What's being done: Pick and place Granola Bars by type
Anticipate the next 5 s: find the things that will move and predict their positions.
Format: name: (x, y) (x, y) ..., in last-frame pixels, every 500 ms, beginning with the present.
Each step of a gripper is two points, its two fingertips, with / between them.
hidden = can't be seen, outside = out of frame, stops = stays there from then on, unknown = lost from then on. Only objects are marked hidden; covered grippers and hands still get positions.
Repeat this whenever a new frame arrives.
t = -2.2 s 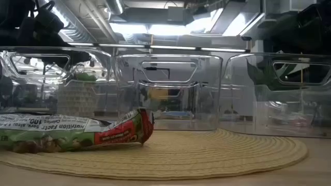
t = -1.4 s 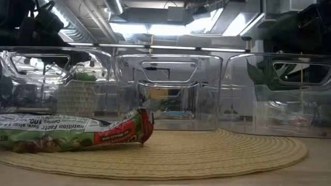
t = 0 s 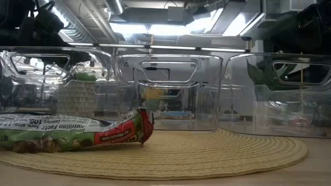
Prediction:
robot's left gripper: (91, 58)/(89, 56) (91, 58)/(89, 56) (91, 58)/(89, 56) (91, 58)/(89, 56) (91, 58)/(89, 56) (91, 58)/(89, 56) (91, 58)/(89, 56) (92, 59)/(90, 57) (93, 57)/(92, 55) (93, 32)/(94, 29) (98, 34)/(99, 31)
robot's right gripper: (277, 33)/(272, 36) (277, 33)/(272, 36) (277, 33)/(272, 36) (277, 33)/(272, 36) (277, 33)/(272, 36) (277, 33)/(272, 36) (277, 33)/(272, 36) (275, 34)/(271, 36) (270, 32)/(267, 35) (270, 11)/(270, 15) (268, 4)/(269, 9)

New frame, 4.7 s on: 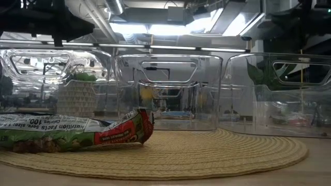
blue and white granola bar: (229, 117) (229, 117) (229, 117) (229, 117) (229, 117) (229, 117) (229, 117) (229, 117) (228, 116) (226, 111) (219, 89)
robot's left gripper: (94, 30)/(95, 26) (101, 38)/(103, 35) (105, 42)/(107, 39) (107, 40)/(109, 37) (107, 41)/(109, 38) (107, 41)/(109, 38) (107, 41)/(109, 38) (107, 41)/(109, 38) (107, 41)/(109, 38) (107, 42)/(109, 39) (107, 44)/(108, 41)
robot's right gripper: (275, 10)/(275, 14) outside/(265, 5) (241, 14)/(242, 19) (235, 57)/(232, 59) (229, 83)/(224, 86) (224, 103)/(221, 104) (225, 118)/(222, 118) (224, 119)/(222, 119) (224, 118)/(224, 118) (223, 110)/(223, 110) (216, 92)/(216, 92)

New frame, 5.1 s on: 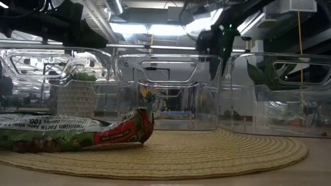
blue and white granola bar: (217, 85) (218, 43) (234, 12) (235, 10) hidden (239, 14) (241, 47) (248, 81) (252, 99) (244, 102) (234, 118)
robot's left gripper: (107, 45)/(108, 42) (107, 47)/(108, 44) (106, 49)/(108, 46) (107, 49)/(108, 46) (106, 50)/(108, 47) stops
robot's right gripper: (215, 86)/(214, 86) (215, 40)/(215, 41) (230, 2)/(229, 3) outside outside (238, 2)/(236, 4) (248, 51)/(245, 53) (249, 85)/(246, 86) (255, 103)/(252, 104) (246, 100)/(243, 101) (236, 86)/(231, 88)

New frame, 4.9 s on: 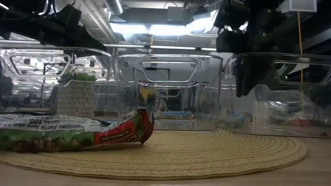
robot's right gripper: (242, 93)/(237, 95) (218, 58)/(215, 60) (217, 37)/(214, 39) (239, 25)/(238, 27) (259, 16)/(262, 18) (275, 34)/(279, 36) (299, 77)/(305, 77) (290, 90)/(298, 91) (282, 104)/(302, 105) (290, 120)/(310, 119) (292, 125)/(303, 124)

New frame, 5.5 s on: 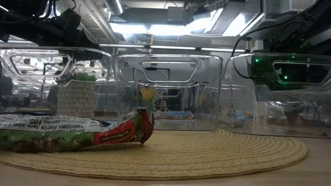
green and red granola bar: (290, 120) (276, 102) (262, 83) (247, 61) (230, 37) (213, 14) (197, 11) (180, 23) (163, 34) (162, 67) (162, 86)
robot's right gripper: (295, 125)/(299, 124) (287, 116)/(290, 116) (267, 85)/(270, 86) (254, 64)/(256, 65) (236, 37)/(237, 39) (213, 8)/(214, 10) outside/(196, 0) (184, 9)/(184, 11) (173, 37)/(173, 39) (176, 74)/(176, 75) (179, 99)/(180, 100)

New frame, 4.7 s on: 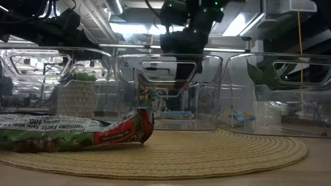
green and red granola bar: (163, 82) (161, 88) (159, 94) (159, 101) (161, 108) (162, 115) stops
robot's right gripper: (177, 86)/(177, 87) (180, 102)/(181, 103) (170, 95)/(172, 97) (164, 78)/(168, 84) (161, 56)/(165, 62) (181, 50)/(181, 54) (190, 50)/(189, 54) (198, 58)/(197, 60) (188, 63)/(188, 65) (185, 88)/(186, 90) (185, 103)/(186, 103)

